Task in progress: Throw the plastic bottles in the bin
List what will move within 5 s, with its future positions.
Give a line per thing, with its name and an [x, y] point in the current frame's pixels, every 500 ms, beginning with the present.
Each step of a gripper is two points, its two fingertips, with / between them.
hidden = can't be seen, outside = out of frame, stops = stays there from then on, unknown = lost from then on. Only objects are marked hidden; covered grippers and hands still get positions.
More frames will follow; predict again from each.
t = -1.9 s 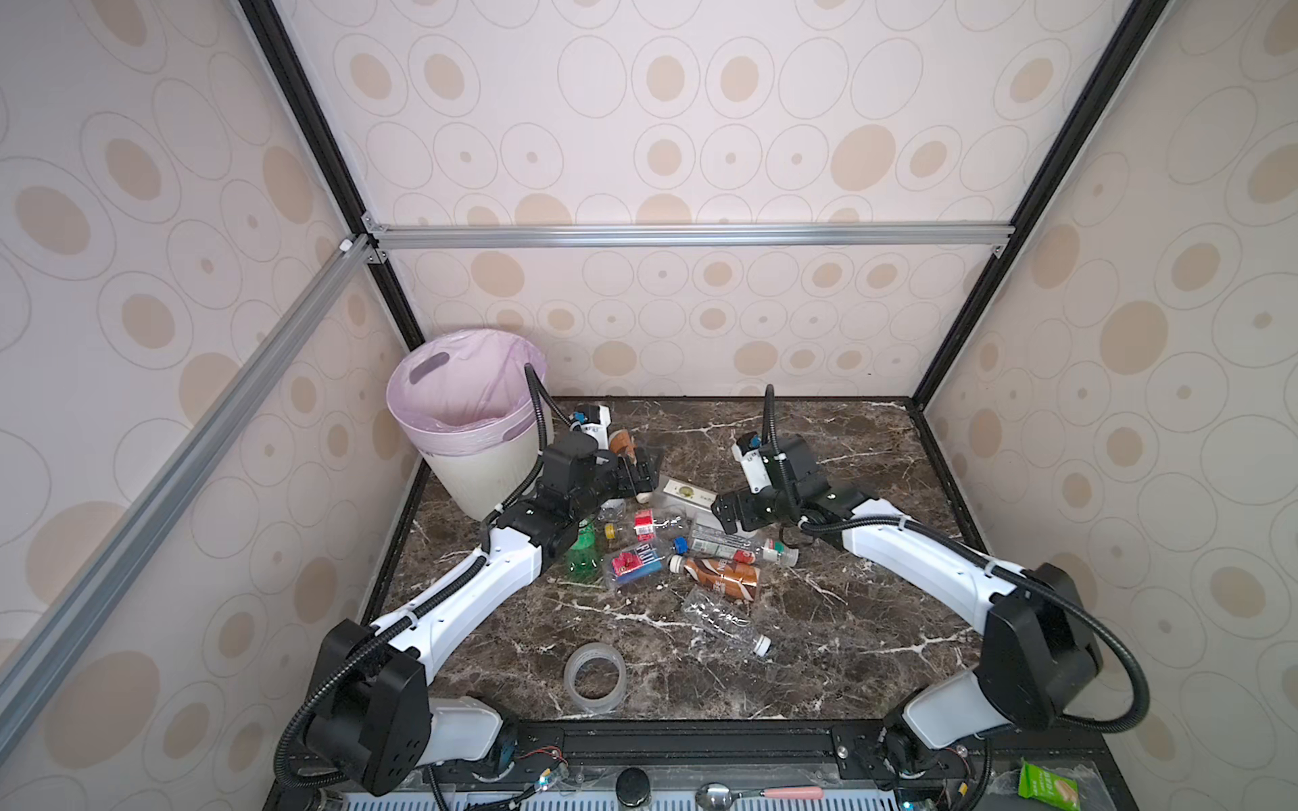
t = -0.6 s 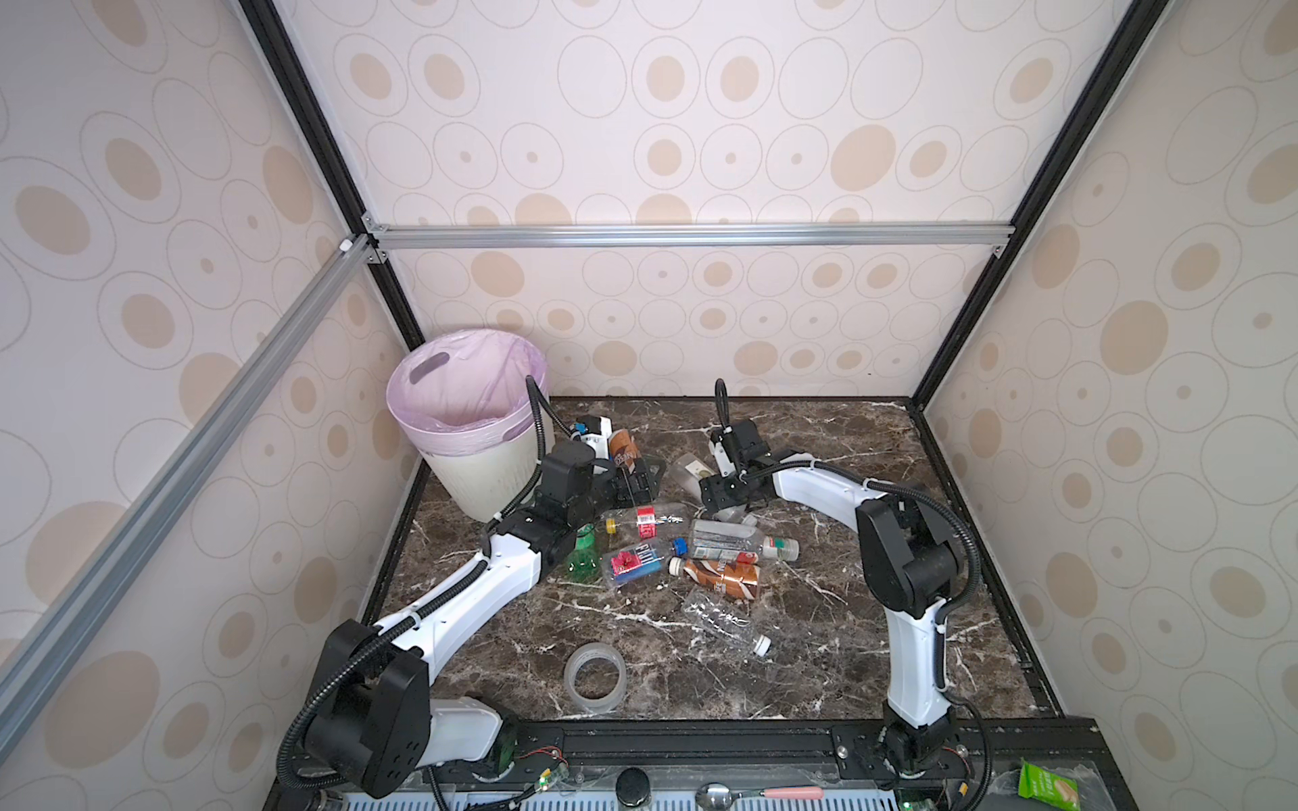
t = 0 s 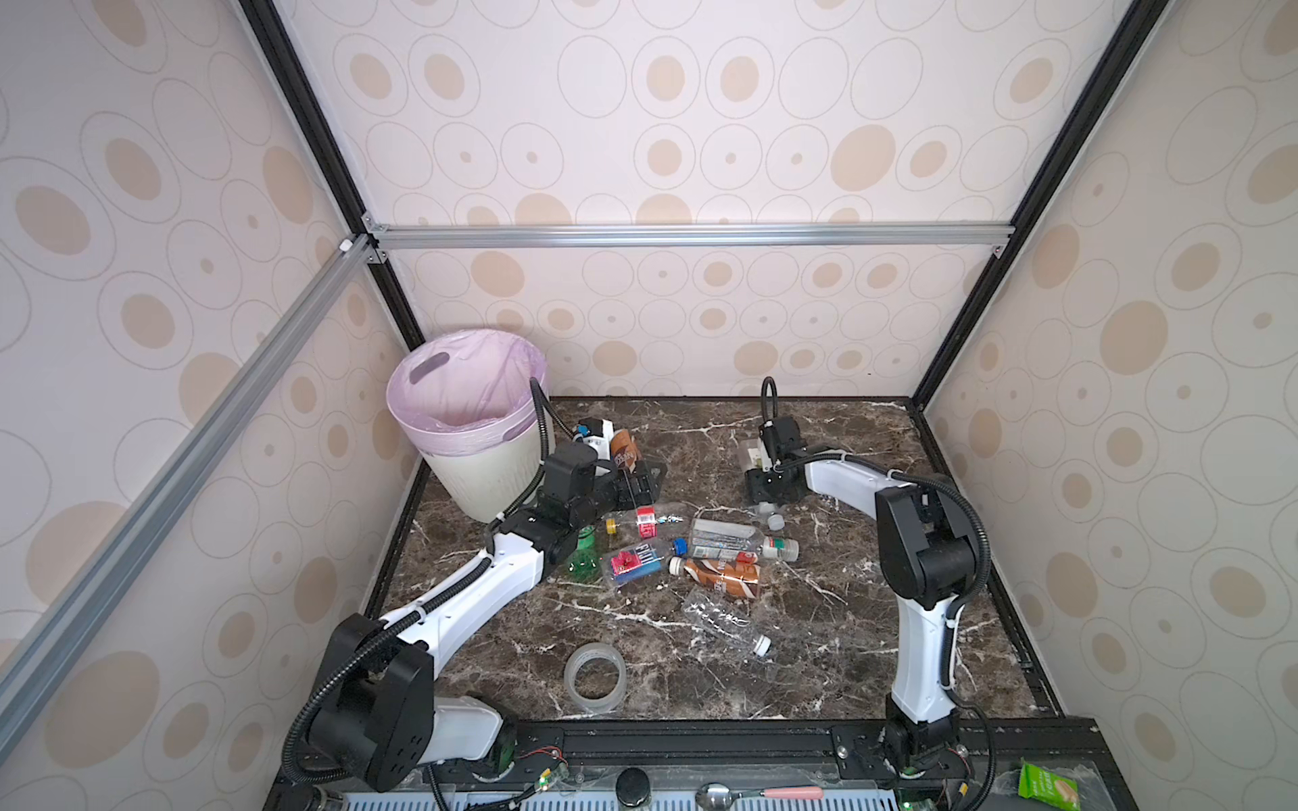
clear bottle with white-yellow label: [765, 487] [777, 458] [731, 448] [704, 450] [698, 450] [692, 450] [672, 444] [630, 367] [542, 298] [424, 251] hidden
robot's left gripper: [623, 476]/[664, 468] [640, 478]/[677, 466] [666, 434]/[697, 419] [668, 427]/[695, 411] [672, 422]/[690, 411] [673, 421]/[687, 411] [658, 420]/[673, 411] [610, 327]/[631, 321] [512, 255]/[546, 254] [404, 226]/[449, 220] [452, 306]/[518, 300]
robot's right gripper: [748, 494]/[775, 492] [762, 469]/[786, 470] [717, 461]/[740, 457] [691, 467]/[713, 462] [679, 468]/[701, 463] [674, 469]/[705, 461] [683, 471]/[723, 460] [677, 441]/[721, 424] [616, 430]/[656, 391] [611, 429]/[651, 390] [615, 441]/[655, 403]

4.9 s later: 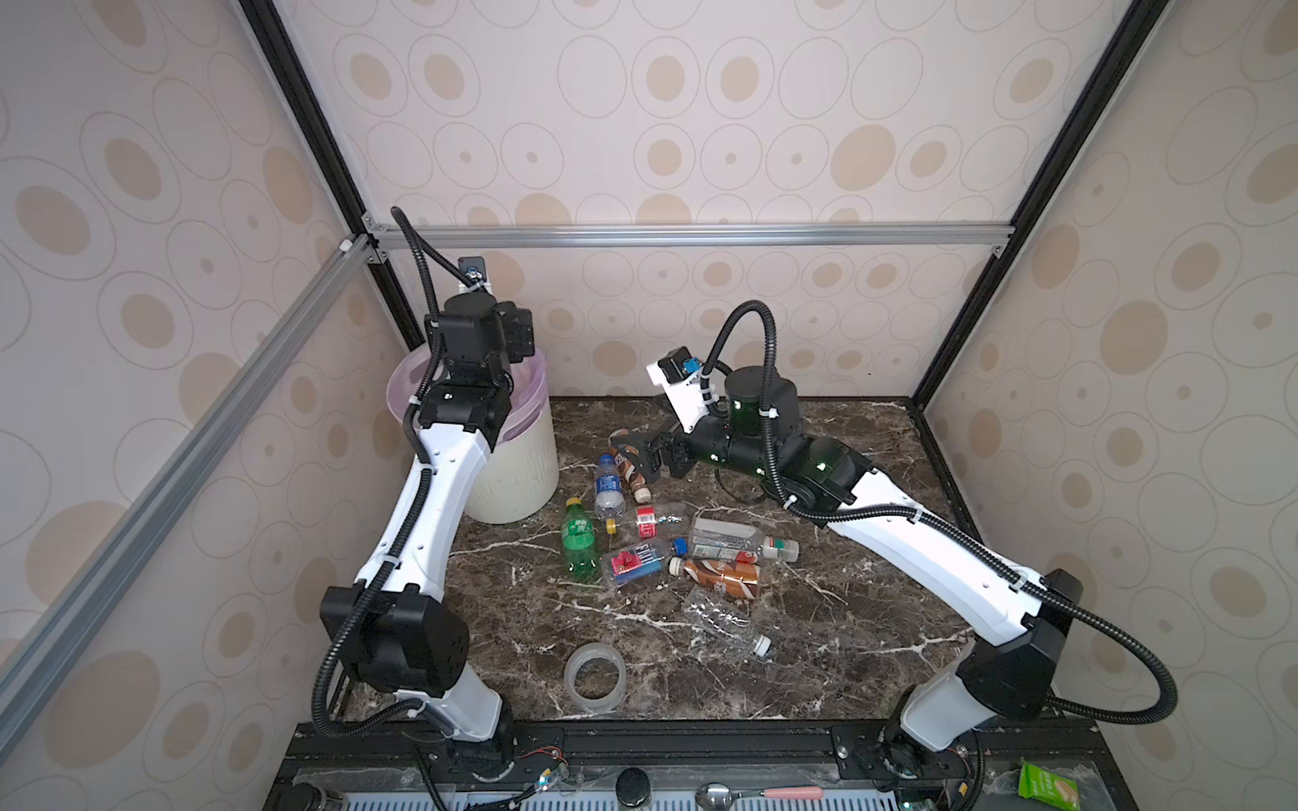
clear square bottle: [730, 535] [730, 535] [730, 535] [731, 533] [734, 528] [748, 523] [767, 519] [767, 515] [757, 502] [732, 484] [716, 479]
clear bottle with red-green label: [744, 549] [744, 549] [744, 549] [744, 548] [743, 545] [750, 541] [763, 536] [762, 531] [752, 519] [729, 503] [711, 499]
robot's left gripper: [447, 314]/[511, 308] [487, 296]/[553, 291] [608, 390]/[655, 387] [639, 457]/[676, 447] [643, 460]/[679, 450] [652, 471]/[689, 461] [661, 472]/[697, 462] [663, 473]/[699, 463] [669, 468]/[704, 458] [682, 452]/[715, 442] [686, 456]/[714, 447]
robot's right gripper: [614, 439]/[654, 401] [627, 446]/[668, 412] [707, 488]/[752, 467] [727, 546]/[771, 526] [725, 556]/[767, 537] [742, 541]/[786, 531] [745, 535]/[783, 530] [748, 537]/[774, 534] [739, 506]/[765, 503] [712, 496]/[736, 490] [692, 498]/[716, 490]

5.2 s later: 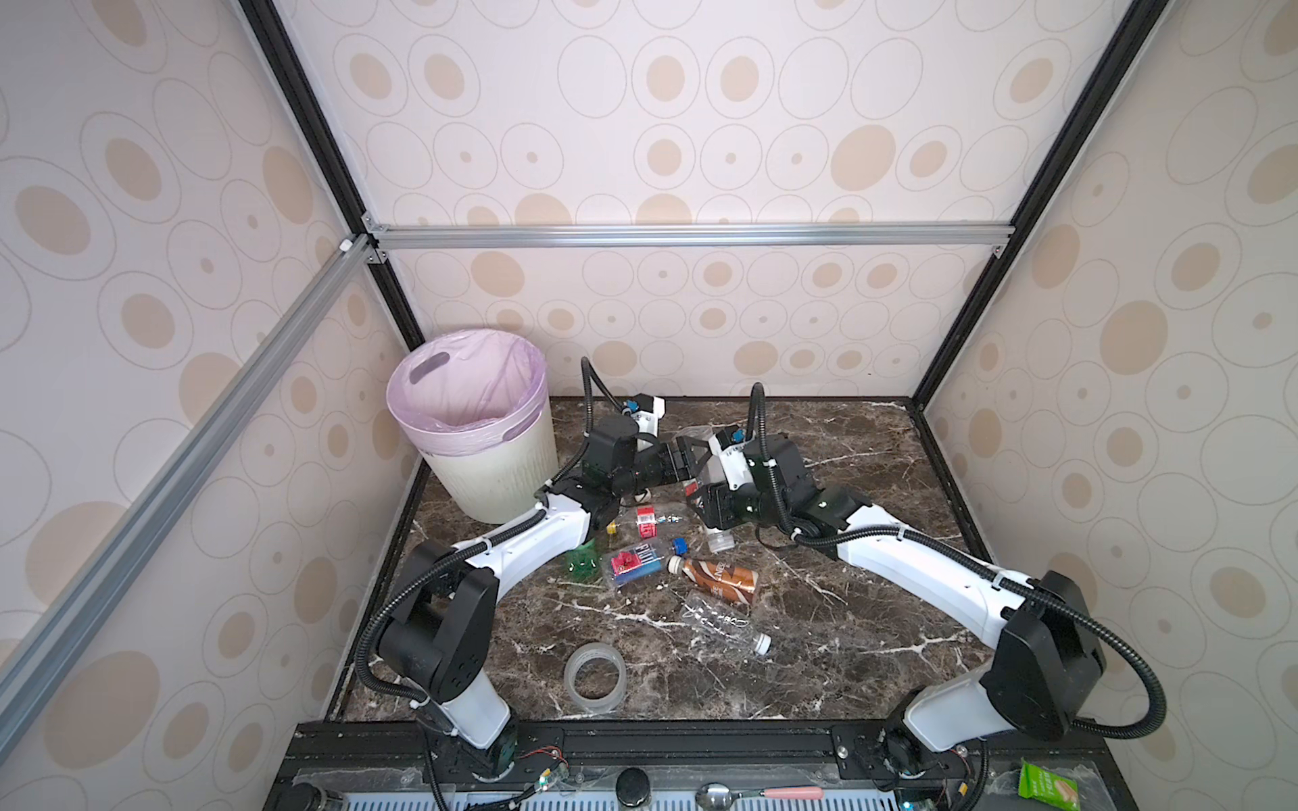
clear square bottle: [712, 481] [708, 478] [681, 440] [617, 350] [531, 287] [471, 276] hidden [477, 403] stops
clear bottle with red-green label: [706, 501] [704, 501] [676, 461] [612, 377] [530, 320] [471, 304] hidden [497, 410] stops
robot's left gripper: [689, 456]/[714, 448] [693, 455]/[710, 450] [677, 416]/[695, 411] [596, 334]/[620, 328] [491, 231]/[531, 228] [418, 250]/[470, 242] [487, 301]/[550, 295] [585, 361]/[637, 357] [638, 460]/[678, 451] [642, 470]/[680, 461] [643, 473]/[681, 464]
robot's right gripper: [689, 499]/[712, 492] [687, 497]/[719, 486] [692, 487]/[735, 470] [673, 427]/[718, 405] [629, 402]/[670, 367] [629, 396]/[671, 358] [631, 411]/[673, 375] [682, 438]/[725, 414] [721, 531]/[764, 510] [716, 590]/[756, 563] [713, 609]/[752, 578]

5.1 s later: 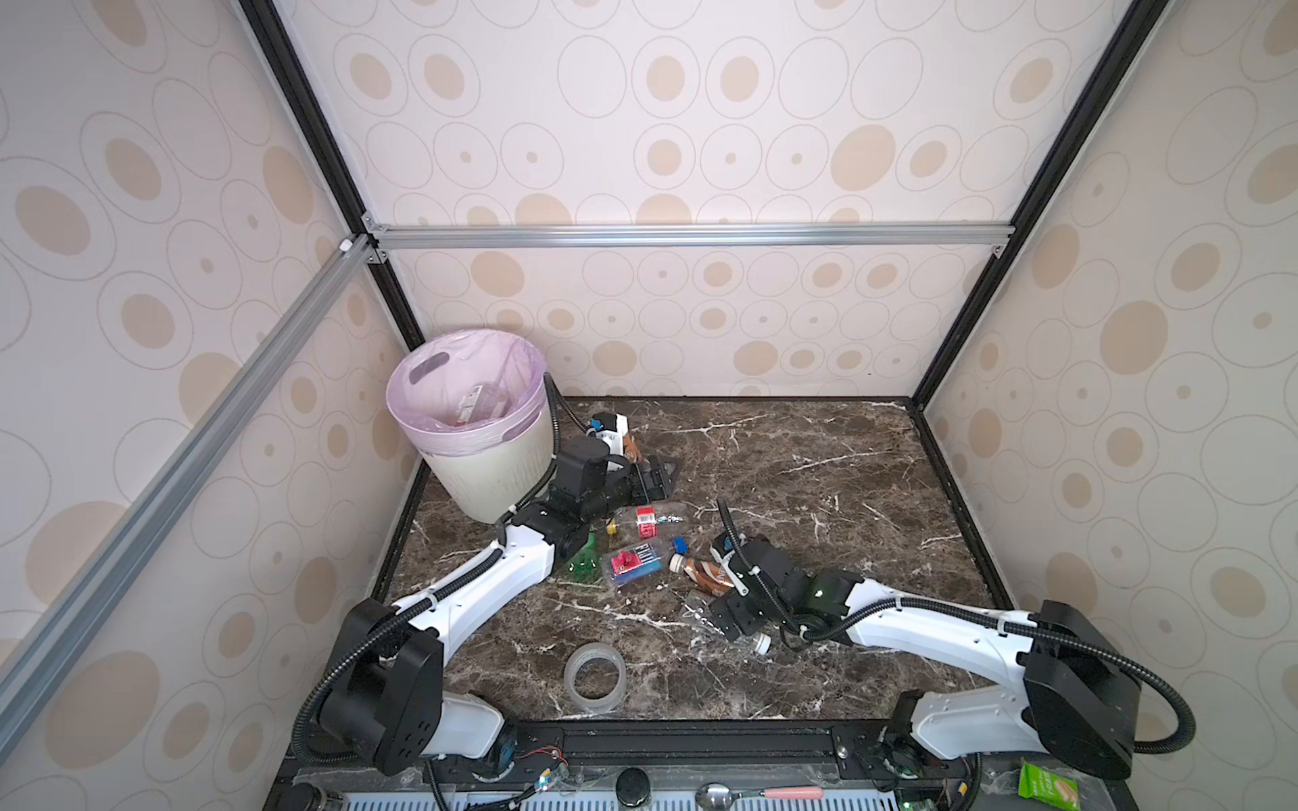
clear ribbed bottle with white cap: [724, 622] [721, 620] [720, 623] [721, 630] [722, 637] [722, 637] [722, 637] [725, 636] [731, 635] [737, 623] [740, 585]
robot's right gripper: [713, 610]/[752, 579] [716, 608]/[756, 578] [722, 596]/[765, 570] [724, 581]/[768, 559] [728, 583]/[772, 559] [721, 607]/[761, 577] [715, 633]/[751, 596] [708, 646]/[742, 607] [716, 643]/[748, 608] [721, 618]/[746, 597] [720, 590]/[743, 574]

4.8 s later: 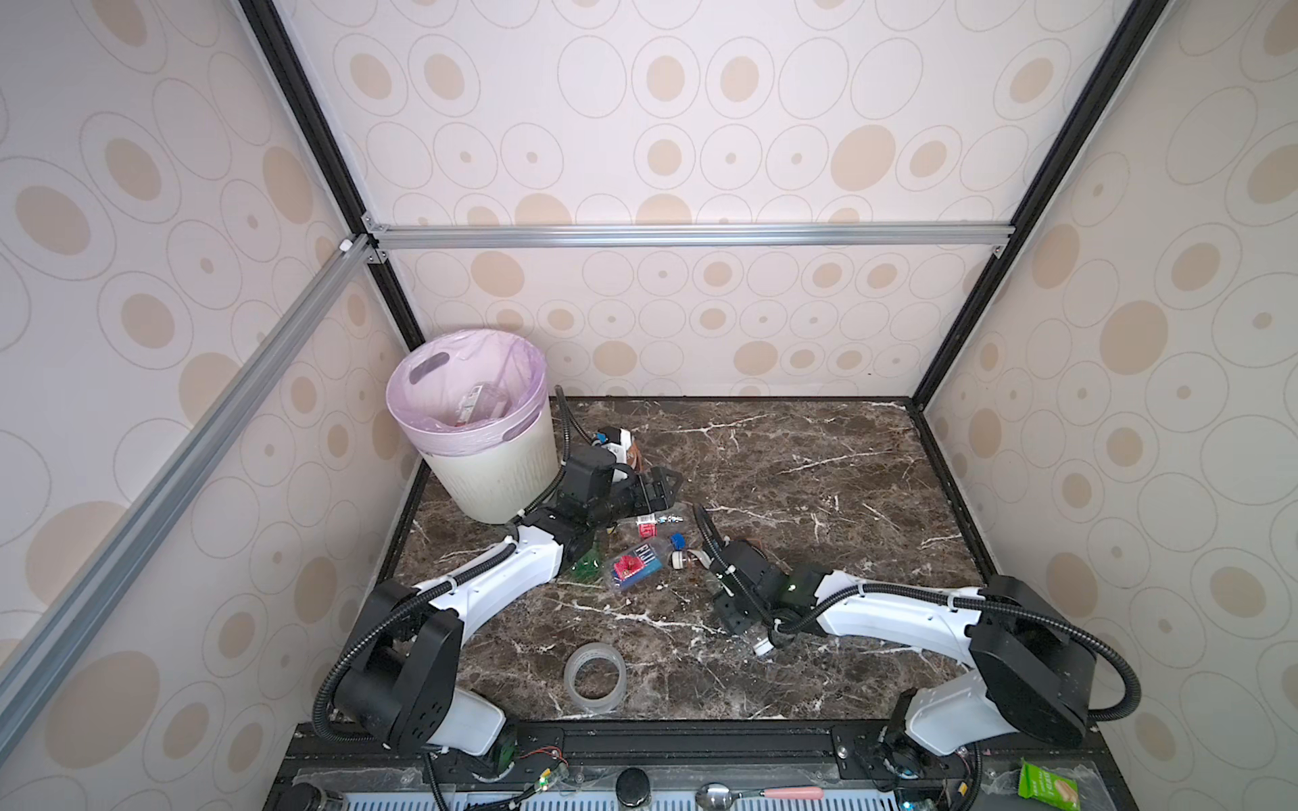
clear ribbed bottle with white cap: [740, 612] [740, 543] [724, 448] [714, 441] [704, 434] [698, 433] [692, 432] [675, 419] [607, 344] [526, 250] [454, 235]
robot's left gripper: [644, 489]/[682, 478] [644, 486]/[681, 474] [658, 473]/[689, 465] [680, 473]/[709, 467] [695, 461]/[717, 457] [707, 467]/[720, 465] [708, 467]/[717, 465] [687, 465]/[697, 461] [628, 384]/[641, 380] [530, 295]/[550, 294] [455, 311]/[478, 306]
robot's right gripper: [718, 604]/[741, 587] [720, 530]/[744, 520] [705, 435]/[731, 434] [691, 419]/[714, 421] [686, 416]/[709, 420] [686, 411]/[709, 415] [685, 410]/[714, 415] [704, 402]/[742, 408] [682, 407]/[726, 398] [652, 401]/[694, 375] [638, 391]/[680, 364]

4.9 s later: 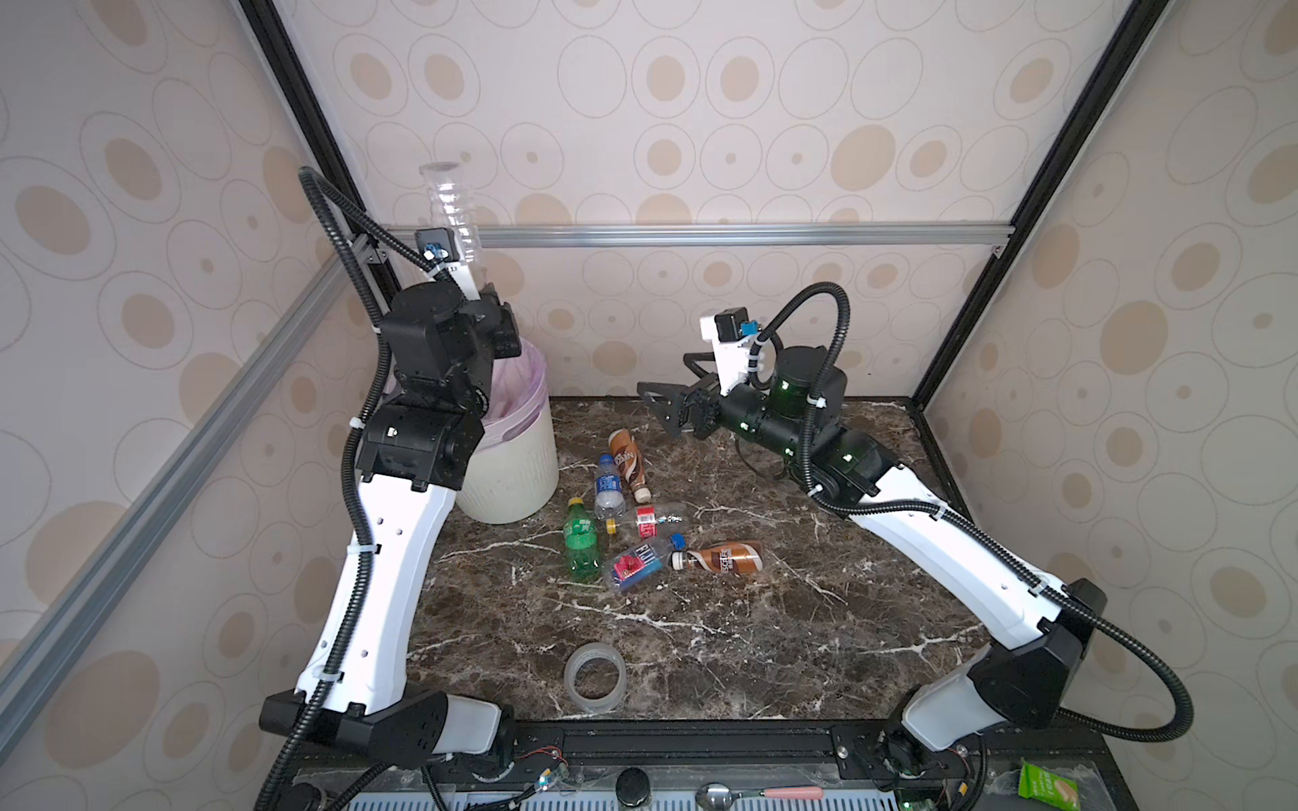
clear ribbed bottle with white cap: [454, 235] hidden hidden [479, 403] stops
robot's left gripper: [465, 294]/[487, 291] [472, 351]/[527, 331] [514, 354]/[566, 337] [629, 446]/[675, 441] [639, 488]/[681, 481] [642, 491]/[683, 484] [644, 492]/[685, 485] [642, 494]/[682, 487] [620, 490]/[657, 478] stops
robot's right gripper: [641, 387]/[682, 359] [640, 397]/[681, 371] [656, 399]/[699, 379] [717, 485]/[762, 472] [730, 559]/[773, 540] [727, 574]/[767, 550] [723, 568]/[763, 544] [719, 559]/[757, 533] [705, 570]/[737, 537] [718, 580]/[744, 551] [736, 585]/[760, 565]

